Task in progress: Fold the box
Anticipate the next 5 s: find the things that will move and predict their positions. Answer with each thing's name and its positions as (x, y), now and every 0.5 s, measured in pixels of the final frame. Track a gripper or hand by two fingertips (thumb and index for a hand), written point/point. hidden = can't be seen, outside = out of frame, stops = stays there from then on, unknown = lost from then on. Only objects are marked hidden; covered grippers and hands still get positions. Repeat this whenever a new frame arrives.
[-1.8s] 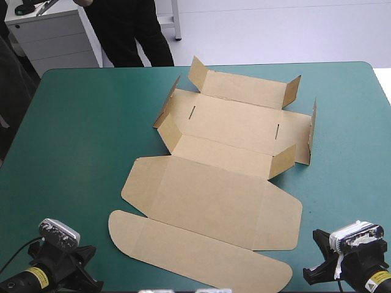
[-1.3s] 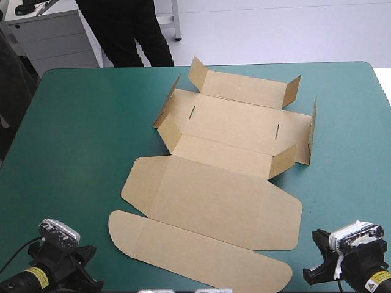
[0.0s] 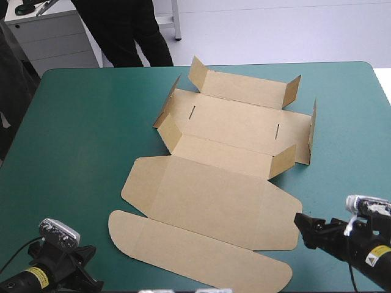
brown cardboard box: (220, 177) (220, 177) (220, 177) (220, 177) (220, 177) (223, 175) (234, 162) (236, 153) (232, 171) (230, 185) (229, 192)
left gripper: (92, 247)/(95, 249) (92, 247)/(95, 249) (92, 247)/(95, 249) (92, 247)/(95, 249) (92, 247)/(95, 249) (90, 243)/(94, 245) (84, 229)/(87, 231) (77, 215)/(82, 218) (77, 211)/(81, 214) (77, 213)/(82, 216) (77, 215)/(82, 218)
right gripper: (294, 219)/(298, 214) (293, 182)/(299, 163) (284, 156)/(299, 153) (275, 153)/(297, 160) (271, 153)/(291, 164) (278, 151)/(281, 152) (279, 121)/(282, 121) (267, 99)/(268, 96) (238, 114)/(239, 111) (229, 127)/(229, 123) (227, 130)/(227, 127)
hand on the left: outside outside outside outside outside outside outside (15, 2)/(22, 6) (25, 2)/(33, 6) (18, 7)/(25, 11) outside

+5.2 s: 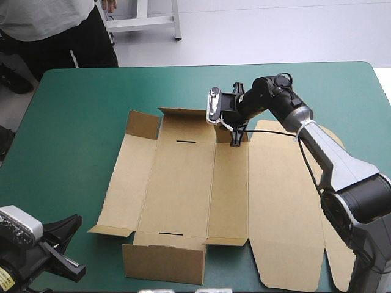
left gripper: (77, 215)/(82, 218) (77, 215)/(82, 218) (81, 208)/(85, 211) (88, 197)/(91, 200) (97, 183)/(100, 186) (117, 155)/(119, 159) (95, 131)/(96, 135) (84, 133)/(84, 137) (101, 167)/(93, 176) (119, 186)/(108, 195) (128, 195)/(120, 200)
right gripper: (227, 132)/(227, 128) (232, 127)/(232, 112) (250, 132)/(251, 117) (275, 142)/(278, 133) (299, 158)/(303, 155) (314, 197)/(318, 194) (321, 215)/(325, 213) stops
hand on the right: (104, 9)/(110, 12) (101, 17)/(109, 25) (84, 19)/(92, 27) (59, 18)/(67, 22) (39, 16)/(46, 18) outside outside outside outside outside outside

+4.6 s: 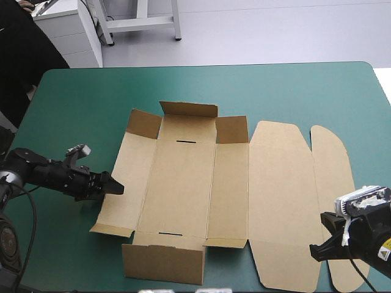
brown cardboard box: (229, 195) (230, 195) (231, 194) (230, 186) (229, 179) (228, 185) (227, 196) (226, 203) (225, 203) stops
left gripper: (123, 190)/(112, 197) (130, 196)/(123, 201) (135, 195)/(132, 198) (136, 162)/(133, 162) (137, 128)/(134, 126) (155, 125)/(153, 124) (178, 130)/(178, 132) (192, 134)/(192, 138) (190, 135)/(190, 138) stops
right gripper: (321, 215)/(325, 212) (320, 215)/(324, 212) (319, 214)/(324, 212) (323, 210)/(327, 207) (326, 205)/(330, 203) (328, 202)/(333, 200) (331, 199)/(335, 197) (332, 197)/(337, 196) (330, 176)/(334, 173) (315, 114)/(318, 109) (294, 93)/(297, 88)

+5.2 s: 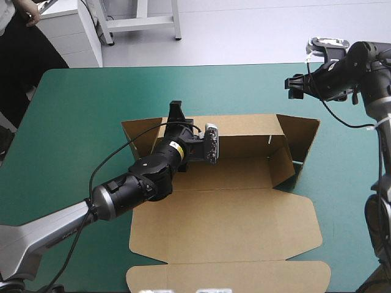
brown cardboard box: (223, 201) (223, 201) (216, 203) (212, 203) (210, 203) (210, 203) (210, 202) (213, 203) (216, 203) (220, 203) (223, 202)
left gripper: (188, 134)/(188, 137) (188, 134)/(188, 137) (187, 134)/(187, 137) (185, 134)/(185, 137) (185, 134)/(185, 137) (184, 133)/(184, 137) (183, 133)/(183, 137) (187, 133)/(188, 142) (192, 134)/(194, 149) (190, 130)/(194, 150) (179, 119)/(187, 142)
right gripper: (289, 98)/(292, 93) (288, 111)/(292, 109) (292, 136)/(295, 132) (289, 142)/(291, 137) (278, 149)/(280, 144) (266, 158)/(268, 154) (255, 167)/(256, 163) (255, 160)/(257, 156) (258, 150)/(262, 146) (261, 142)/(266, 138) (264, 140)/(268, 137)

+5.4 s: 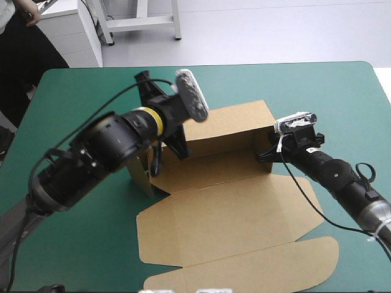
brown cardboard box: (226, 200) (226, 201) (225, 203) (229, 205) (229, 204) (230, 196) (227, 191) (226, 191) (226, 191) (231, 189) (235, 187)
left gripper: (169, 110)/(181, 136) (109, 102)/(112, 105) (87, 150)/(90, 152) (62, 161)/(66, 163) (60, 159)/(64, 161) stops
right gripper: (266, 138)/(270, 135) (266, 139)/(270, 136) (265, 140)/(268, 137) (266, 138)/(270, 135) (266, 139)/(269, 136) (258, 122)/(262, 120) (252, 114)/(258, 113) (250, 114)/(258, 113) (249, 114)/(260, 112) (255, 118)/(264, 116) (262, 122)/(268, 120)
hand on the right: (27, 25)/(33, 25) (27, 24)/(33, 24) (28, 24)/(34, 24) (29, 26)/(35, 26) (27, 21)/(34, 24) (25, 17)/(32, 22) (24, 16)/(31, 22) (23, 17)/(30, 23) (23, 17)/(29, 23) (25, 11)/(32, 16) (28, 5)/(35, 9)

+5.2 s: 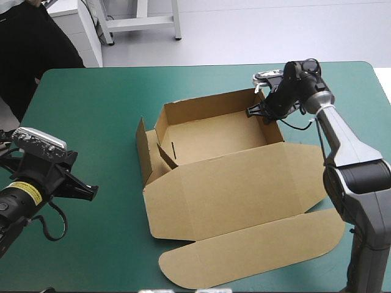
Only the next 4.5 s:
brown cardboard box: (237, 186) (243, 151) (265, 157) (266, 159) (261, 158) (261, 158) (262, 158) (264, 157) (248, 145) (240, 139)
left gripper: (59, 159)/(63, 161) (62, 154)/(66, 157) (87, 139)/(91, 142) (99, 143)/(99, 147) (129, 145)/(129, 150) (160, 139)/(160, 144) (162, 130)/(162, 136) (172, 118)/(172, 129) (169, 112)/(172, 126) (158, 101)/(169, 111)
right gripper: (265, 123)/(269, 122) (291, 91)/(296, 89) (324, 92)/(328, 89) (330, 92)/(335, 90) (327, 92)/(332, 89) (326, 92)/(331, 89) (326, 92)/(331, 90) (323, 93)/(328, 91) (301, 80)/(306, 77) (292, 74)/(297, 71)
hand on the right: (29, 2)/(36, 6) (36, 1)/(42, 5) outside outside (29, 11)/(35, 14) (27, 27)/(34, 28) (22, 22)/(29, 24) (18, 23)/(26, 24) (1, 24)/(7, 22) outside

